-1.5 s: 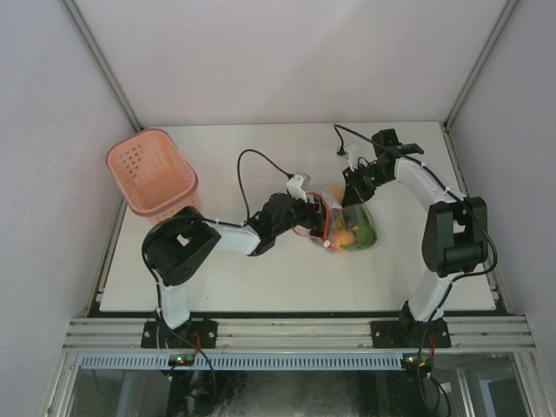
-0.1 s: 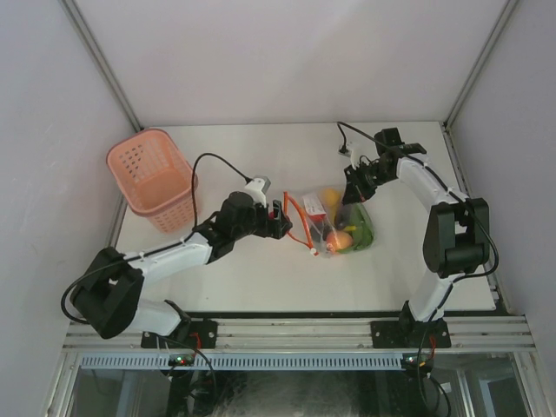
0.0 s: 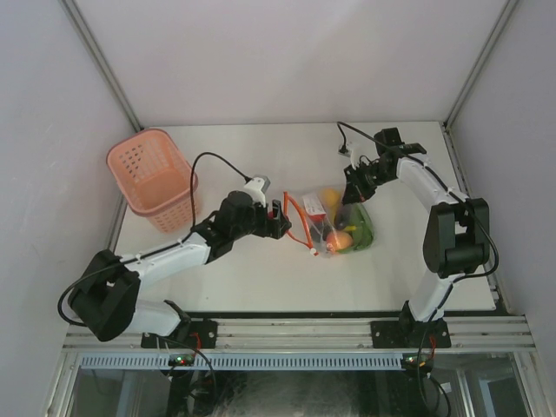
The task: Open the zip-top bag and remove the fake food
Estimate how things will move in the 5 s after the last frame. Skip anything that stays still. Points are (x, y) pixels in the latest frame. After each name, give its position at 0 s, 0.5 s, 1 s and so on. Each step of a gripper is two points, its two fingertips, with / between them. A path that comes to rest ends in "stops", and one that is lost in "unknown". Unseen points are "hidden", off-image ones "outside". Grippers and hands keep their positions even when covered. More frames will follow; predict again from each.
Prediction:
red fake pomegranate: (277, 221) (256, 208) (234, 195) (209, 186) (182, 178) (170, 177) (170, 181) (170, 184) (171, 182) (170, 178) (169, 176)
robot's left gripper: (268, 218)/(289, 223) (250, 210)/(272, 215) (223, 195)/(246, 195) (197, 179)/(217, 172) (171, 182)/(190, 169) (158, 188)/(176, 172) (154, 191)/(171, 173) (152, 192)/(171, 170) (152, 192)/(171, 170) (150, 192)/(169, 170) (155, 175)/(177, 158)

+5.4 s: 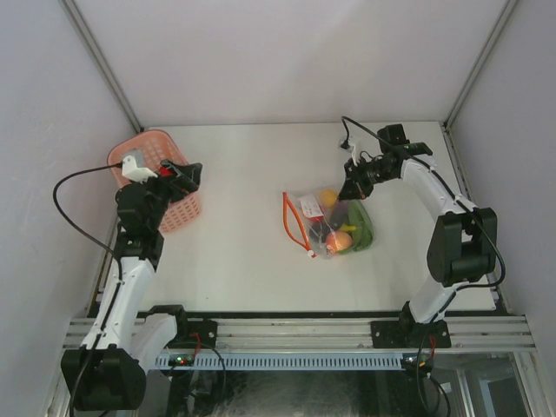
clear zip-top bag with orange zipper: (329, 222) (329, 222) (329, 222) (329, 222) (329, 222) (329, 222) (330, 222) (333, 222) (338, 220) (344, 219) (345, 218)
dark round fake fruit: (319, 232) (319, 232) (319, 232) (319, 232) (319, 232) (319, 232) (319, 232) (321, 233) (324, 236) (328, 239) (329, 240)
robot's left gripper: (177, 174)/(199, 165) (219, 182)/(241, 182) (240, 198)/(259, 202) (252, 210)/(268, 217) (259, 213)/(274, 223) (270, 222)/(280, 234) (295, 222)/(301, 233) (310, 224)/(316, 238) (318, 224)/(326, 244) (327, 223)/(336, 244) (332, 225)/(341, 247)
robot's right gripper: (338, 198)/(338, 198) (338, 195)/(338, 194) (338, 196)/(339, 196) (337, 197)/(338, 197) (337, 203)/(337, 202) (332, 225)/(332, 222) (330, 226)/(330, 223) (337, 219)/(337, 216) (336, 218)/(336, 216) (340, 227)/(340, 226) (337, 230)/(337, 230)

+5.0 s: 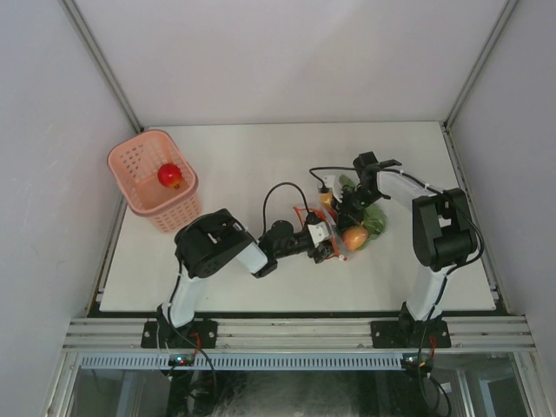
dark round fake fruit: (329, 240) (328, 240) (315, 241) (295, 237) (266, 201) (201, 166) (162, 155) (146, 156) (148, 163) (148, 164) (146, 172)
robot's left gripper: (331, 225)/(340, 247) (330, 227)/(338, 243) (315, 226)/(325, 239) (298, 230)/(307, 238) (269, 204)/(282, 206) (204, 167)/(216, 160) (148, 153)/(160, 139) (137, 163)/(151, 150) (137, 169)/(151, 160) stops
robot's right gripper: (337, 230)/(337, 229) (337, 231)/(337, 231) (342, 224)/(342, 224) (340, 219)/(340, 219) (339, 208)/(339, 207) (337, 202)/(337, 201) stops

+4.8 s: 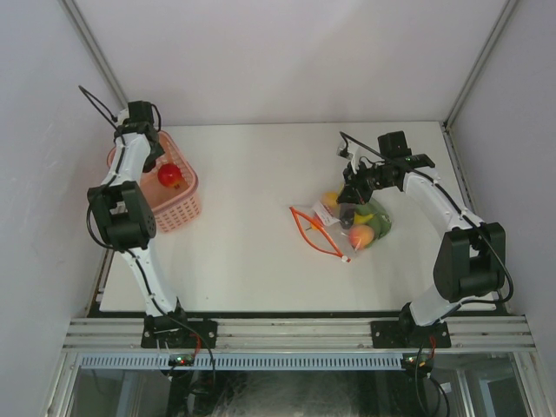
clear zip-top bag with orange zipper: (342, 224) (342, 224) (342, 224) (342, 224) (342, 224) (342, 224) (342, 224) (342, 224) (340, 225) (334, 226) (331, 231)
dark round fake fruit: (148, 164) (144, 184) (160, 200) (161, 200) (163, 199) stops
orange-red fake pear with stem: (321, 220) (321, 220) (321, 220) (321, 220) (321, 220) (321, 220) (321, 220) hidden hidden (311, 227) (307, 231)
robot's left gripper: (136, 169)/(151, 160) (131, 171)/(152, 159) (130, 171)/(153, 160) (138, 175)/(165, 160) (176, 183)/(201, 177) (235, 192)/(254, 204) (273, 221)/(284, 233) (287, 230)/(298, 242) (291, 227)/(302, 239) (299, 224)/(311, 237) (297, 225)/(312, 240)
robot's right gripper: (337, 201)/(337, 200) (337, 201)/(338, 200) (337, 200)/(338, 200) (337, 199)/(338, 198) (335, 202)/(336, 197) (328, 223)/(325, 198) (315, 230)/(319, 208) (309, 230)/(315, 213) (310, 225)/(312, 220) (306, 223)/(306, 222) (300, 230)/(300, 230)

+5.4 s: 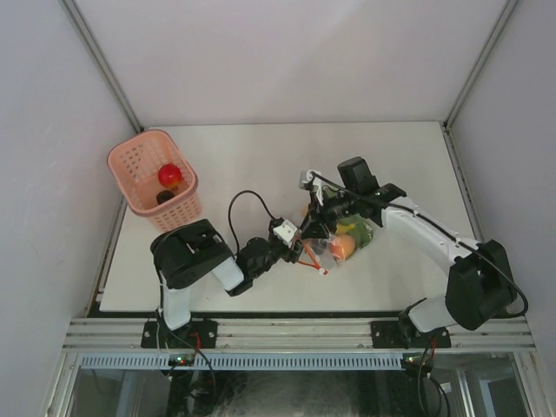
orange-red fake pear with stem: (304, 235) (303, 237) (302, 239) (302, 240) (299, 242) (296, 243) (292, 244) (280, 244) (260, 238) (220, 209) (186, 187)
robot's left gripper: (293, 227)/(308, 239) (291, 225)/(308, 238) (290, 223)/(307, 234) (289, 223)/(308, 233) (292, 223)/(312, 226) (293, 225)/(307, 227) (290, 229)/(303, 231) (280, 234)/(291, 231) (255, 230)/(269, 225) (206, 197)/(221, 189) (166, 179)/(179, 168)
robot's right gripper: (300, 236)/(301, 229) (314, 201)/(315, 200) (306, 216)/(306, 215) (303, 220)/(303, 220) (301, 222)/(301, 222) (304, 221)/(304, 220) (308, 219)/(308, 219) (307, 217)/(308, 216) (311, 214)/(311, 213) stops

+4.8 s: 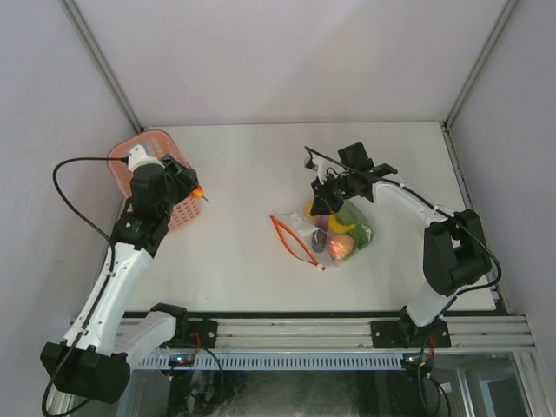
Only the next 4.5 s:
orange-red fake pear with stem: (194, 189) (174, 183) (168, 174) (168, 176) (171, 182) (175, 187) (176, 188) (179, 186) stops
robot's left gripper: (178, 182)/(192, 172) (153, 181)/(166, 168) (146, 175)/(157, 161) (148, 175)/(159, 163) (153, 185)/(165, 174) (159, 193)/(171, 183) (160, 194)/(172, 184) (157, 197)/(175, 182) (150, 187)/(167, 169) (146, 184)/(164, 164)

